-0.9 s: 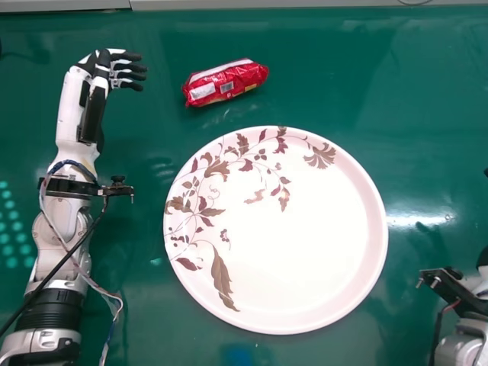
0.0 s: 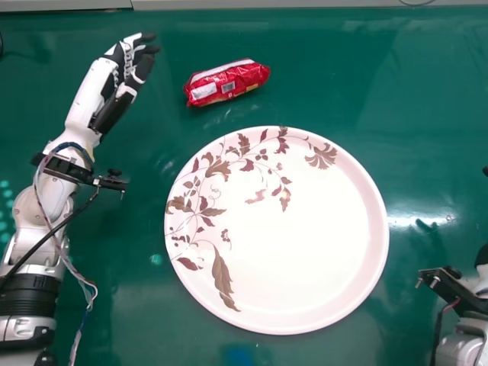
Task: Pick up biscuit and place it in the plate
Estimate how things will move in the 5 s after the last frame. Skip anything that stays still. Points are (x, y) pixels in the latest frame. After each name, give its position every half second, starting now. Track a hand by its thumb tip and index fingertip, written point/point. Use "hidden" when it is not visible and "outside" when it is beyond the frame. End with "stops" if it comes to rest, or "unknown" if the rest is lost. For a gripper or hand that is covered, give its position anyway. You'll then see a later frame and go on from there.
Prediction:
left robot hand: (150, 56)/(156, 36) (185, 62)/(178, 27) (215, 70)/(203, 25) (232, 81)/(222, 38) (235, 86)/(223, 48) (233, 91)/(218, 52) (232, 98)/(218, 56) (232, 106)/(220, 61) (227, 109)/(218, 67) (224, 107)/(219, 71) (229, 105)/(224, 70)

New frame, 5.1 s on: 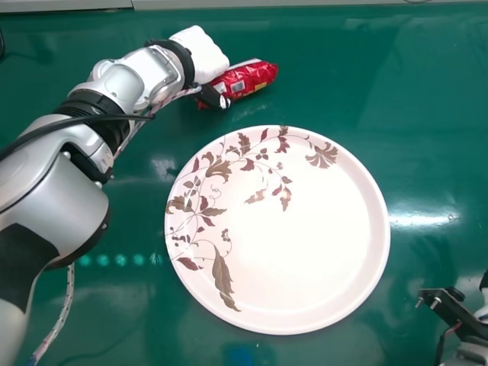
red biscuit packet: (236, 83) (250, 34) (258, 22) (276, 89) (275, 169) (280, 197) (280, 222) stops
left robot hand: (230, 105)/(226, 70) (242, 61)/(233, 20) (252, 50)/(238, 3) (264, 118)/(260, 70) (260, 194)/(265, 146) (264, 220)/(271, 174) (253, 232)/(290, 172) (250, 232)/(294, 168) (269, 80)/(286, 8) outside (93, 25)/(115, 20)

